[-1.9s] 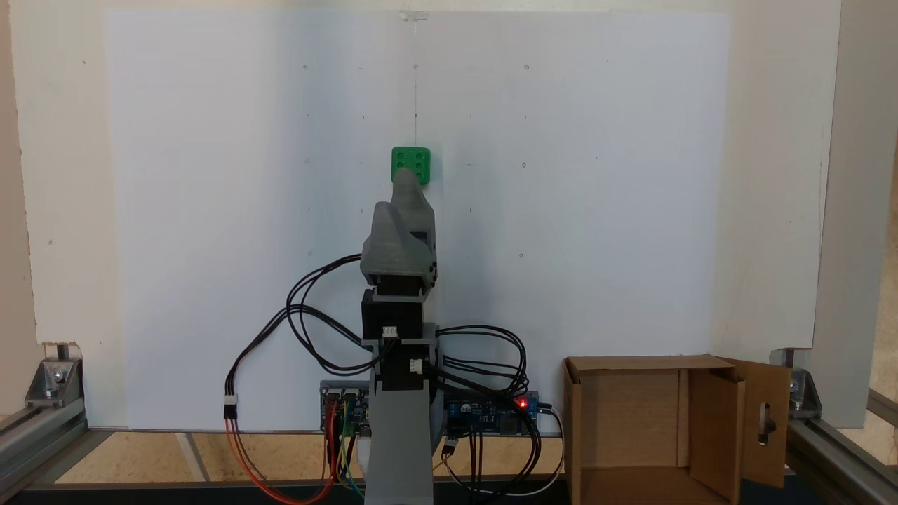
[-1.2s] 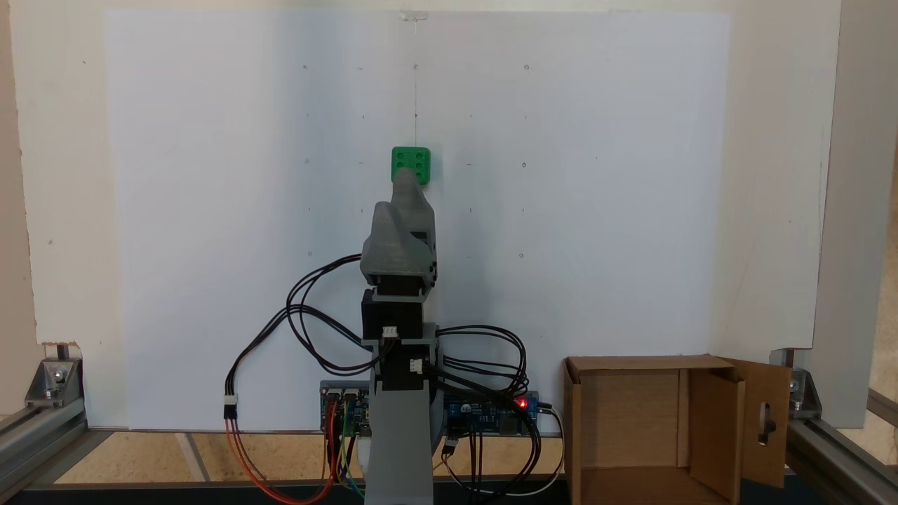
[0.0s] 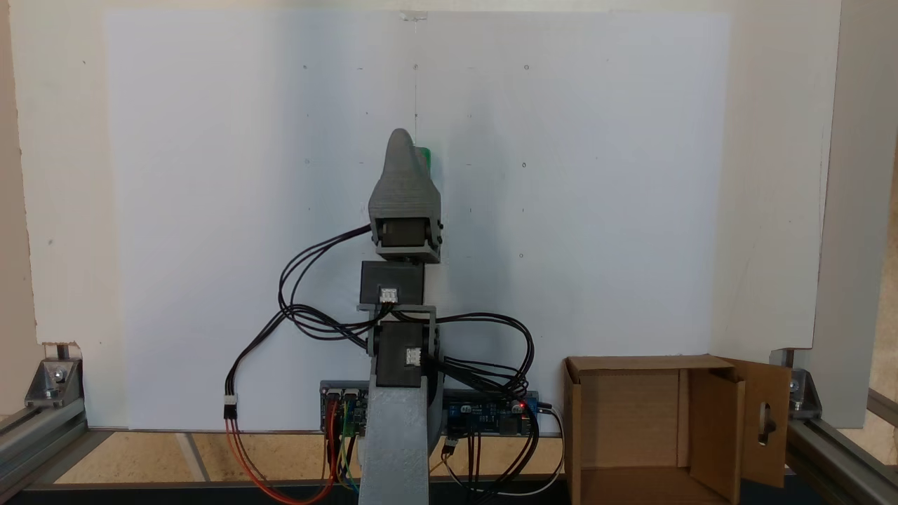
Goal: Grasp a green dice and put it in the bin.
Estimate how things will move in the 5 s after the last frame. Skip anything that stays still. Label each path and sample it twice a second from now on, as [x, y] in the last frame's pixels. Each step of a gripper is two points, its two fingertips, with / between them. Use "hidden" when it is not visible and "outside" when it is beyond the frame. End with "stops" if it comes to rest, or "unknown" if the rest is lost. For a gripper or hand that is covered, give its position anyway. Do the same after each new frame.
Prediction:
gripper: [399, 126]/[409, 145] [413, 144]/[406, 187] [418, 189]/[408, 248] [413, 157]/[407, 217] [407, 148]/[407, 209] [412, 137]/[408, 197] [413, 131]/[409, 189] [415, 129]/[410, 185] stops

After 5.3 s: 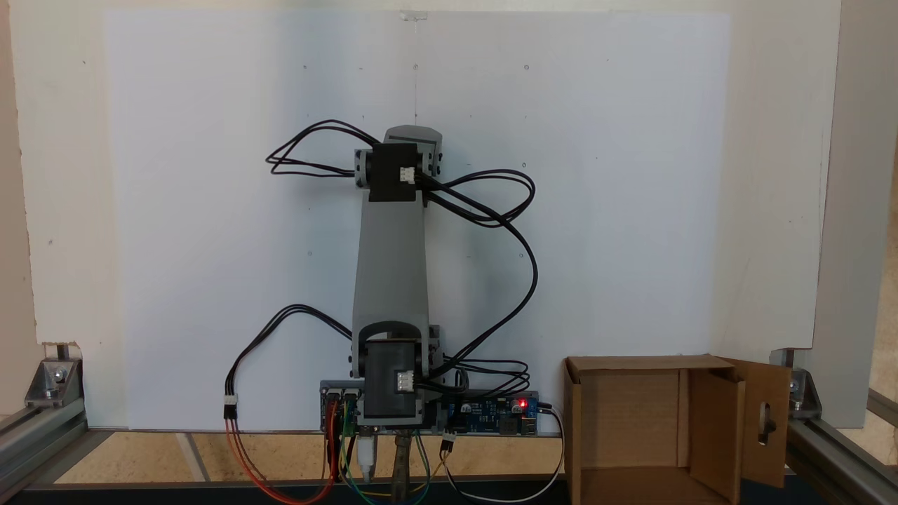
green dice: hidden hidden [523, 202] [679, 377] [683, 433] [651, 457] stops
gripper: [417, 139]/[412, 175] [415, 130]/[410, 159] [551, 185]/[530, 208] [739, 426]/[702, 422] [733, 437]/[689, 438] [825, 405]/[740, 394] [521, 109]/[498, 155] [401, 124]/[406, 163] [412, 139]/[415, 163] [407, 172]/[412, 169] [402, 225]/[408, 195]

